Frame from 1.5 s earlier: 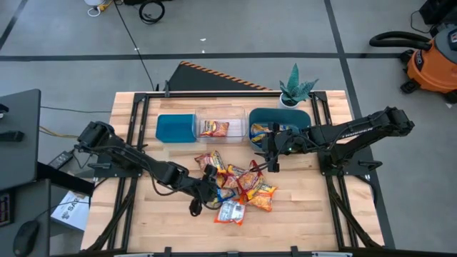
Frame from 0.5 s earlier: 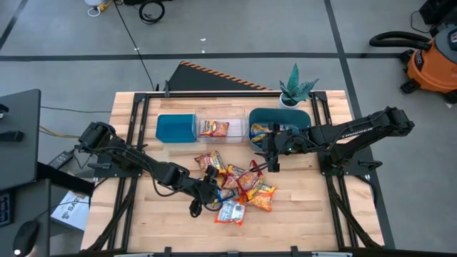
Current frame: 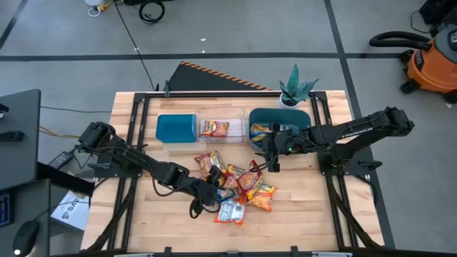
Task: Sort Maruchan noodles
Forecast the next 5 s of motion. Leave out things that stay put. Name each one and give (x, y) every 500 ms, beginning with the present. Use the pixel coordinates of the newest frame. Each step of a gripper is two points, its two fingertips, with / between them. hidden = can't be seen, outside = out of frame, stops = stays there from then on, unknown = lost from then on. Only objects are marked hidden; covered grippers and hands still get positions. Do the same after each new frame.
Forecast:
red Maruchan noodle packet: (250, 178) (250, 178) (250, 178) (250, 178) (250, 177) (251, 177) (250, 168) (248, 152) (245, 134) (238, 113) (237, 123)
robot's left gripper: (226, 189)/(222, 196) (238, 169)/(235, 176) (238, 164)/(235, 171) (239, 179)/(235, 183) (243, 180)/(238, 183) (243, 177)/(239, 179) (242, 179)/(240, 180) (247, 169)/(247, 169) (243, 123)/(243, 123) (235, 109)/(235, 109) (236, 115)/(236, 115)
robot's right gripper: (256, 154)/(256, 144) (254, 145)/(256, 136) (260, 142)/(264, 133) (265, 142)/(269, 133) (265, 162)/(264, 151) (271, 156)/(271, 145) (271, 154)/(271, 143) stops

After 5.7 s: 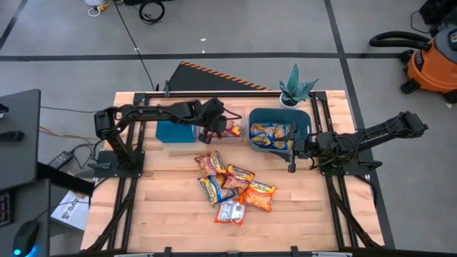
red Maruchan noodle packet: (211, 165) (211, 165) (211, 165) (211, 165) (211, 165) (211, 164) (212, 164) (214, 166) (214, 140) (215, 127) (215, 121)
robot's left gripper: (222, 124)/(221, 126) (221, 139)/(219, 144) (213, 166)/(211, 171) (212, 171)/(211, 177) (212, 175)/(211, 179) (211, 171)/(210, 176) (210, 172)/(210, 172) (210, 159)/(210, 159) (209, 138)/(209, 138) (214, 107)/(214, 107) (210, 123)/(210, 123)

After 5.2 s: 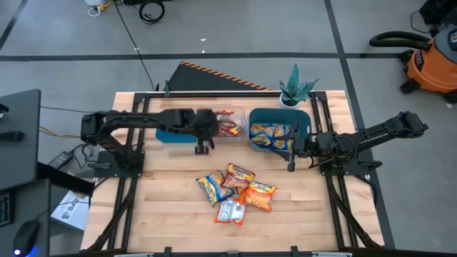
red Maruchan noodle packet: (239, 178) (239, 178) (239, 177) (239, 177) (240, 177) (241, 176) (242, 174) (243, 167) (243, 151) (237, 134) (233, 124)
robot's left gripper: (213, 135)/(213, 136) (233, 178)/(232, 180) (224, 179)/(220, 187) (224, 179)/(221, 186) (223, 181)/(221, 188) (224, 177)/(223, 184) (224, 178)/(223, 180) (227, 170)/(227, 170) (234, 144)/(234, 145) (227, 117)/(227, 117) (226, 106)/(226, 106)

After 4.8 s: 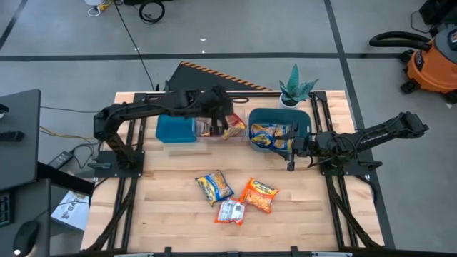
robot's left gripper: (228, 110)/(228, 110) (229, 105)/(229, 105) (228, 104)/(228, 104) (221, 105)/(222, 108) (229, 126)/(229, 130) (230, 123)/(230, 128) (213, 176)/(211, 181) (200, 179)/(200, 184) (199, 179)/(198, 184) (202, 176)/(202, 182) (203, 175)/(203, 176)

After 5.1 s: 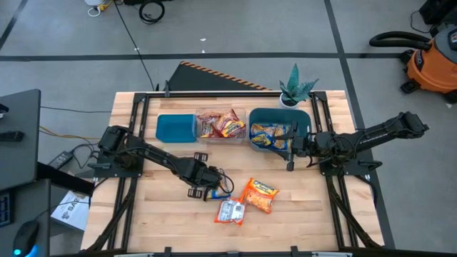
blue Maruchan noodle packet: (216, 186) (219, 177) (228, 167) (239, 157) (245, 150) (246, 146) stops
robot's left gripper: (203, 175)/(203, 175) (212, 165)/(212, 166) (226, 159)/(226, 159) (237, 149)/(237, 150) (244, 140)/(244, 140) (246, 136)/(246, 136) stops

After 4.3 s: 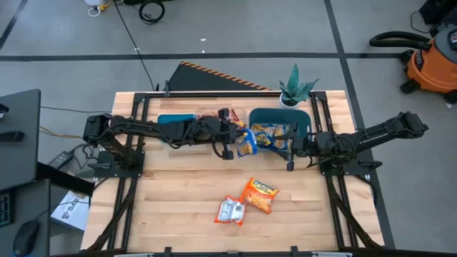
blue Maruchan noodle packet: (246, 143) (246, 142) (245, 142) (245, 143) (245, 142) (249, 138) (261, 130) (270, 132) (269, 134) (265, 133) (264, 133)
robot's left gripper: (246, 133)/(246, 133) (246, 133)/(246, 133) (246, 133)/(246, 133) (246, 133)/(246, 133) (246, 133)/(246, 133) (250, 128)/(250, 128) (261, 115)/(261, 115) (269, 116)/(270, 117) (268, 120)/(268, 125) (247, 131)/(246, 138) (238, 168)/(236, 175)
robot's right gripper: (268, 148)/(269, 138) (268, 148)/(269, 138) (268, 148)/(269, 138) (268, 148)/(269, 138) (268, 148)/(269, 138) (268, 148)/(269, 138) (274, 142)/(277, 132) stops

